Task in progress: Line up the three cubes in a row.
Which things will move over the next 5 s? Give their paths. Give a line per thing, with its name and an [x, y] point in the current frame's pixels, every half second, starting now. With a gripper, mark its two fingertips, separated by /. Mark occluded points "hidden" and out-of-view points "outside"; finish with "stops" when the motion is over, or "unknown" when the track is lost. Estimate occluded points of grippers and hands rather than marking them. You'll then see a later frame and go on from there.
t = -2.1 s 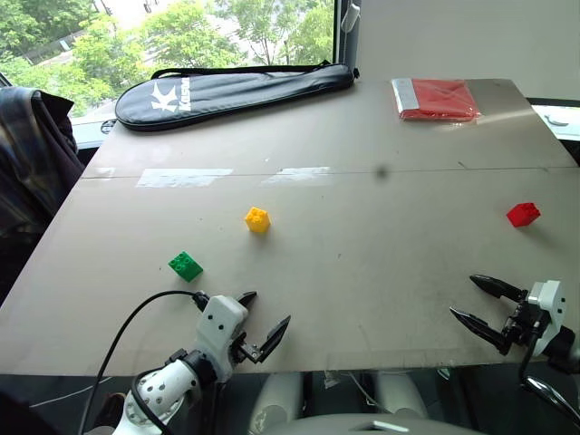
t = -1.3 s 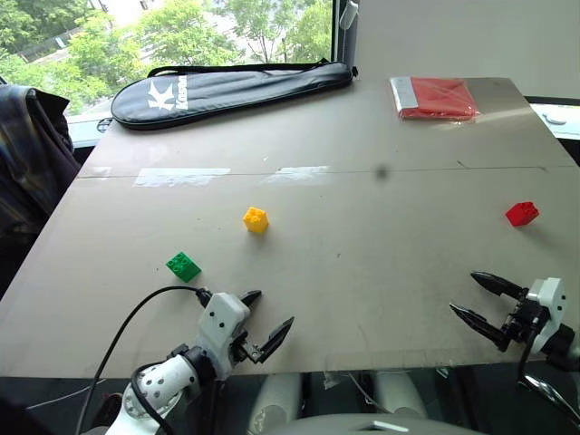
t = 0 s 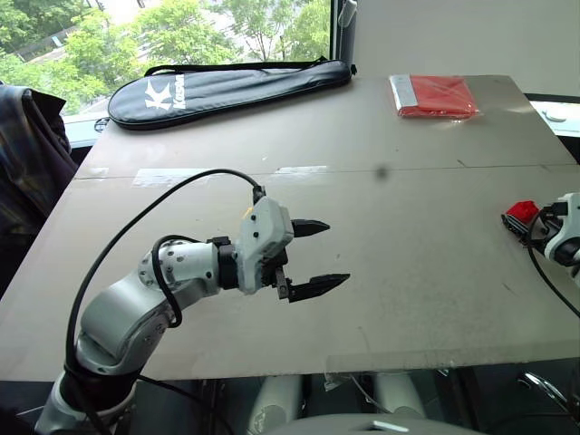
red cube: [522, 214] [505, 212] [444, 235] [401, 266] [404, 260] stops
green cube: hidden hidden hidden hidden hidden hidden [185, 264] [185, 264] [185, 264] [233, 254] [287, 250]
left gripper: [330, 227]/[350, 275] [324, 231]/[344, 277] [320, 240]/[336, 290] [315, 251]/[327, 304] [317, 250]/[328, 304] [270, 262]/[295, 300] [195, 284]/[241, 295] [150, 290]/[202, 287] [166, 263]/[217, 256] [219, 254]/[252, 256] [279, 250]/[295, 260]
right gripper: [513, 213]/[502, 215] [500, 210]/[488, 215] [439, 228]/[432, 244] [392, 256]/[394, 280] [395, 245]/[403, 280] [411, 231]/[415, 274] [431, 222]/[431, 270] [430, 224]/[439, 278] stops

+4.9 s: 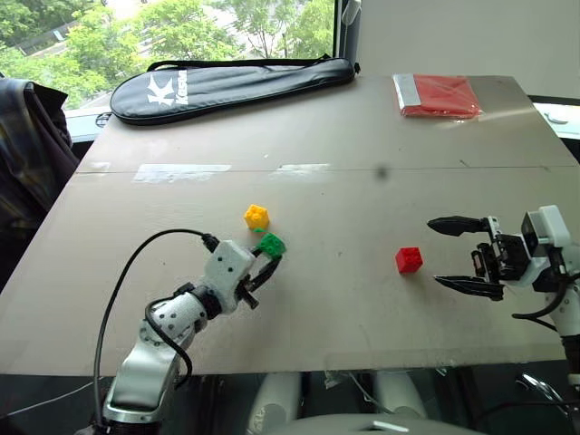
green cube: [271, 247] [351, 264] [372, 261] stops
yellow cube: [257, 217] [257, 217] [257, 217] [257, 217] [257, 217] [257, 217] [257, 217] [257, 217] [257, 217] [256, 217] [332, 263]
left gripper: [262, 247]/[281, 256] [349, 259]/[353, 276] [371, 255]/[374, 274] [368, 246]/[372, 275] [335, 240]/[352, 280] [282, 230]/[311, 255] [241, 220]/[280, 234] [243, 215]/[281, 228] [241, 213]/[279, 227] [250, 219]/[267, 227] [330, 258]/[335, 276]
right gripper: [427, 223]/[433, 277] [438, 234]/[438, 286] [449, 243]/[443, 292] [452, 242]/[446, 290] [452, 229]/[444, 277] [450, 219]/[441, 265] [449, 211]/[439, 256] [447, 211]/[438, 256] [448, 213]/[439, 258] [448, 214]/[439, 259] [447, 221]/[440, 266]

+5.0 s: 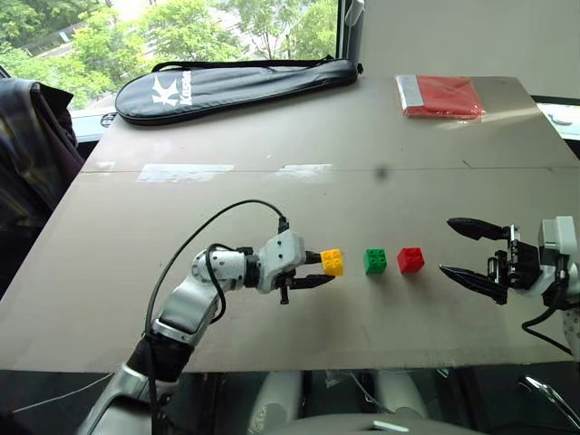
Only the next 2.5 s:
left gripper: [330, 258]/[335, 276] [339, 253]/[341, 272] [331, 259]/[333, 278] [331, 257]/[333, 276] [328, 236]/[333, 275] [312, 250]/[317, 289]
right gripper: [447, 221]/[440, 266] [450, 235]/[444, 280] [451, 234]/[444, 279] [452, 234]/[446, 281] [452, 235]/[446, 282] [455, 240]/[449, 287]

